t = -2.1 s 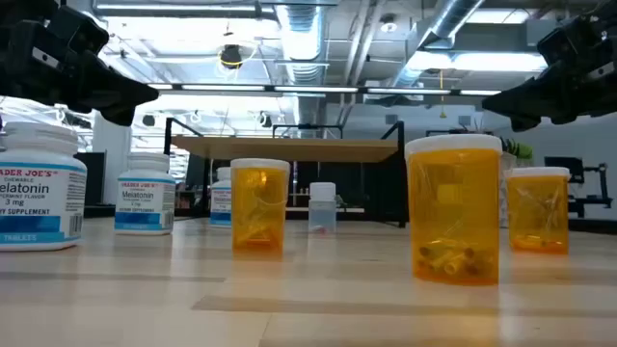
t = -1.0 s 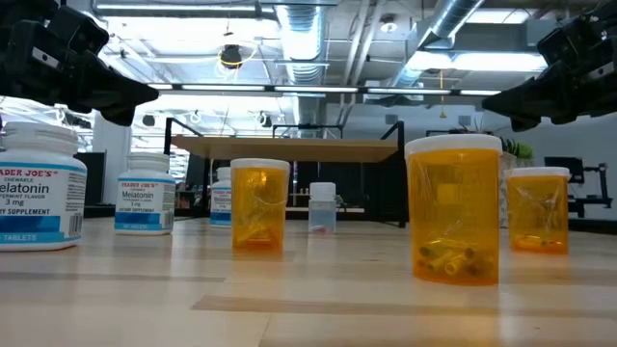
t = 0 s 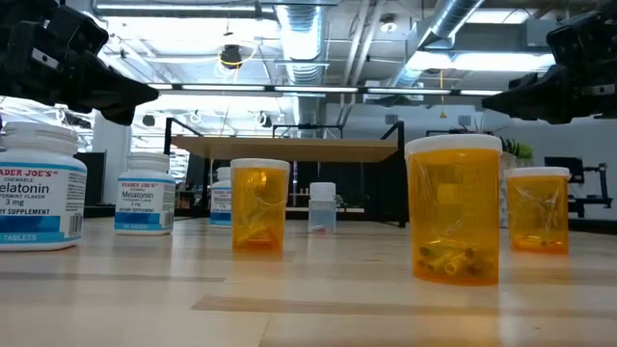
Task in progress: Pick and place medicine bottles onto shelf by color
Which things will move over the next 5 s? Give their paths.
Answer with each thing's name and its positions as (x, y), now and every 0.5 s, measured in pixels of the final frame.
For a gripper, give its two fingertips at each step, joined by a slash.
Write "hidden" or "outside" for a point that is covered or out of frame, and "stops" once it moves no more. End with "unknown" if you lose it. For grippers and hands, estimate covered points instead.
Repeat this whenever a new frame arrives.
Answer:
small clear bottle with green pills: (449, 209) (449, 209) (449, 209) (449, 209) (449, 209) (449, 209) (449, 209) (433, 185) (361, 91) (350, 95) (351, 131)
robot's right gripper: (486, 108)/(481, 108) (483, 82)/(479, 84) (481, 19)/(474, 26) (466, 45)/(451, 67) (463, 133)/(455, 143) (447, 186)/(441, 188) (440, 196)/(435, 197) (436, 191)/(434, 191) (352, 58)/(352, 61) (347, 97)/(351, 98) (344, 126)/(347, 128)

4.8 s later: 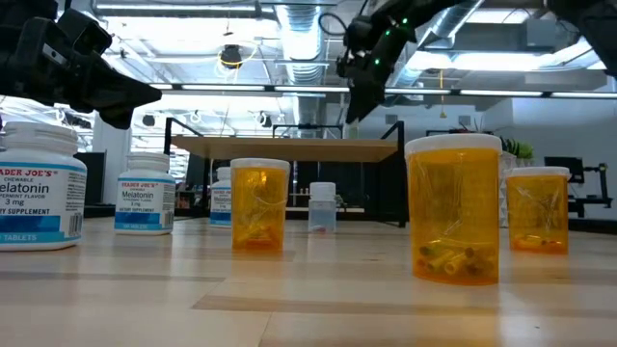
robot's right gripper: (345, 123)/(348, 125) (346, 127)/(350, 129) (345, 120)/(351, 123) (360, 75)/(365, 84) (413, 43)/(413, 59) outside/(505, 13) outside/(612, 26) outside outside outside outside

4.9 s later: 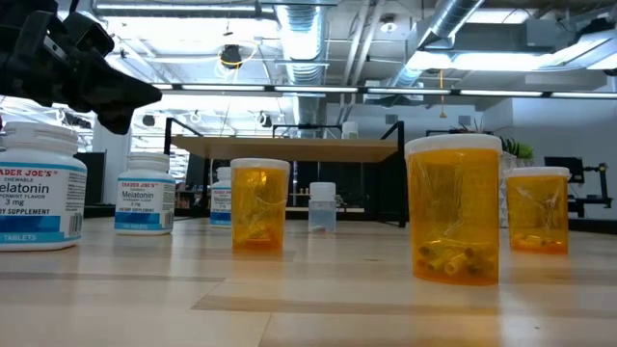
small clear bottle with white cap: hidden hidden hidden hidden hidden hidden hidden (430, 80) (394, 78) (364, 93) (357, 117)
robot's right gripper: outside outside outside outside outside outside outside (510, 67)/(519, 82) (378, 64)/(387, 74) (361, 87)/(369, 93) (349, 109)/(356, 113)

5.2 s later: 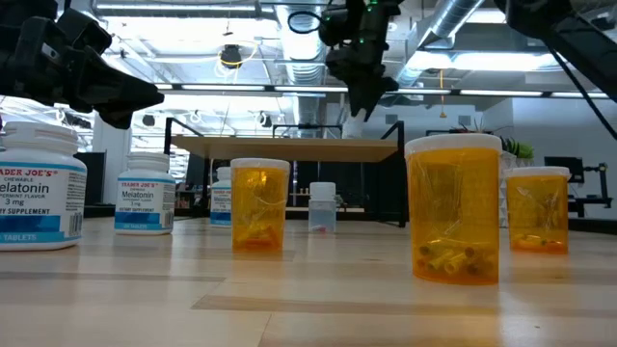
robot's right gripper: (355, 118)/(362, 121) (356, 120)/(364, 122) (353, 118)/(367, 122) (354, 71)/(368, 81) (366, 10)/(372, 27) (349, 92)/(351, 99) (345, 152)/(342, 153) (359, 128)/(356, 131) (349, 129)/(348, 132) (315, 121)/(316, 125) (317, 154)/(323, 157)

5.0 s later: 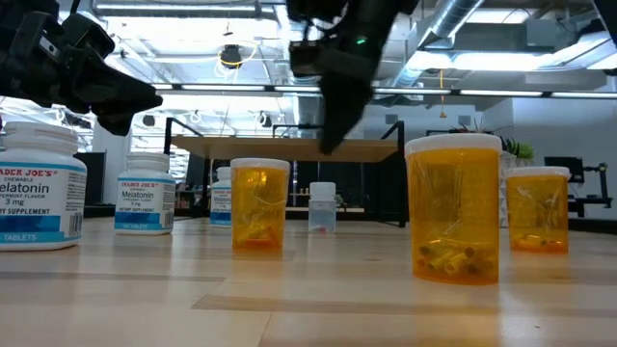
small clear bottle with red pills: (322, 208) (322, 208) (322, 208) (321, 208) (321, 200) (327, 177) (339, 148) (352, 119) (356, 108) stops
robot's right gripper: (317, 154)/(323, 157) (316, 159)/(322, 161) (317, 202)/(324, 198) (317, 206)/(324, 201) (314, 203)/(319, 200) (312, 136)/(316, 138) (338, 92)/(343, 95) (353, 104)/(359, 106) (351, 107)/(358, 109) (351, 109)/(358, 110) (354, 104)/(361, 106)

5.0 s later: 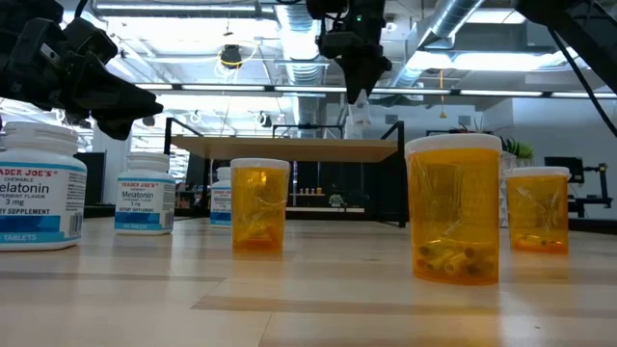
small clear bottle with red pills: (359, 107) (358, 108) (354, 116) (353, 123) stops
robot's right gripper: (354, 104)/(361, 106) (347, 112)/(354, 113) (346, 118)/(354, 120) (346, 118)/(357, 120) (362, 120)/(373, 120) (365, 117)/(375, 116) (335, 59)/(344, 66) (316, 106)/(321, 104) (333, 119)/(335, 115) (345, 120)/(346, 116) (343, 118)/(344, 114)

